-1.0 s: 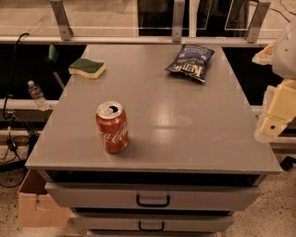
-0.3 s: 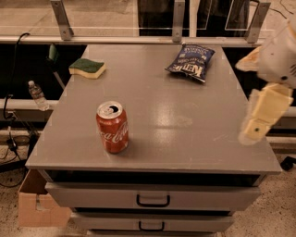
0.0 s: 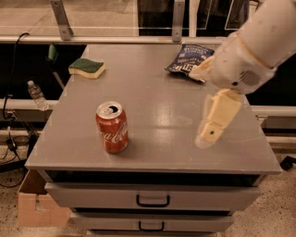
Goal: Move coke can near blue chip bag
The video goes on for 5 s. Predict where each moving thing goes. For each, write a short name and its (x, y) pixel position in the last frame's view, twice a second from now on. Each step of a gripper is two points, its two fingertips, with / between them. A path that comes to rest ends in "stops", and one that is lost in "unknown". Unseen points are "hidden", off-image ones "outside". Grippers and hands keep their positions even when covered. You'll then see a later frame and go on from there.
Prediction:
red Coca-Cola can: (112, 127) (112, 127) (112, 127) (112, 127) (113, 128) (113, 128) (119, 123) (131, 106) (148, 92) (188, 76) (221, 68)
robot gripper: (201, 144)/(190, 75) (154, 145)/(144, 79) (132, 146)/(122, 83) (123, 149)/(113, 88) (116, 146)/(111, 96) (112, 140)/(112, 106) (115, 133)/(119, 105) (126, 116)/(131, 88) (143, 101)/(150, 75) (184, 85)/(192, 58) (218, 75)/(225, 51)

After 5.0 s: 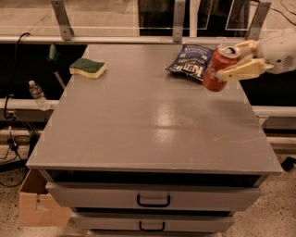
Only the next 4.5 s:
red Coca-Cola can: (221, 68) (233, 60) (241, 46) (236, 53) (230, 60) (226, 64) (223, 65) (221, 67) stops
robot gripper: (218, 75)/(225, 51) (229, 65)/(237, 44) (234, 52)/(244, 34) (228, 58)/(238, 41) (223, 64)/(233, 48) (218, 68)/(228, 53) (215, 69)/(225, 54) (217, 74)/(229, 55) (228, 79)/(243, 50) (255, 79)/(283, 47)

